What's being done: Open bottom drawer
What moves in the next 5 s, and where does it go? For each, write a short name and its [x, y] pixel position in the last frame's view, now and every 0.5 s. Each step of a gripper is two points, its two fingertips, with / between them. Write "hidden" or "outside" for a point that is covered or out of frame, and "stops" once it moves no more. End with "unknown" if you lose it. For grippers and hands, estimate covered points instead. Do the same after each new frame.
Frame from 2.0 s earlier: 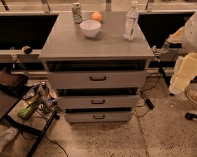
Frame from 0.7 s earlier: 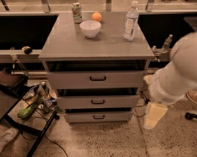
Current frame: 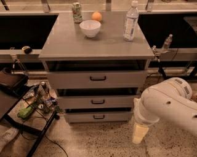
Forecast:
robot gripper with yellow fingers: [135, 99]/[136, 142] [133, 100]/[133, 142] [123, 104]/[122, 140] [116, 107]/[114, 139] [115, 109]/[113, 138] [113, 110]/[112, 137] [112, 111]/[112, 136] [112, 110]/[112, 134] [113, 110]/[113, 132] [113, 111]/[114, 126] [114, 113]/[114, 121]

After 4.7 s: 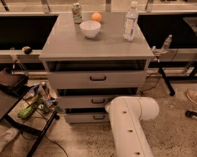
gray drawer with black handle: [98, 116] [98, 117] [98, 118] [98, 119] [98, 119] [98, 119] [98, 119] [98, 119] [98, 119] [98, 120] [98, 123]
robot gripper with yellow fingers: [113, 112]/[114, 124] [114, 114]/[114, 120] [114, 117]/[115, 120] [115, 119]/[115, 122] [115, 119]/[115, 122] [115, 118]/[115, 123] [115, 117]/[115, 125] [114, 114]/[115, 130] [114, 113]/[115, 132] [117, 118]/[117, 135] [119, 127]/[119, 133]

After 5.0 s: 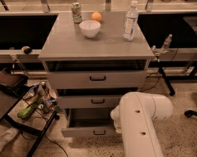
gray drawer with black handle: [98, 123] [98, 125] [98, 125] [98, 126] [98, 126] [98, 126] [99, 128] [99, 131] stops
robot gripper with yellow fingers: [119, 127]/[119, 133] [120, 131]/[120, 136] [119, 130]/[120, 139] [119, 128]/[119, 143] [119, 126]/[119, 146] [121, 128]/[121, 150] [123, 137]/[124, 152] [125, 143]/[125, 151] stops

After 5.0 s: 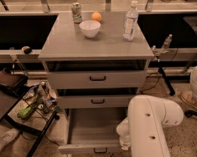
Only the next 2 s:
robot gripper with yellow fingers: [125, 144]/[125, 150] [125, 142]/[125, 153] [124, 141]/[125, 155] [127, 138]/[128, 156] [135, 137]/[136, 156]

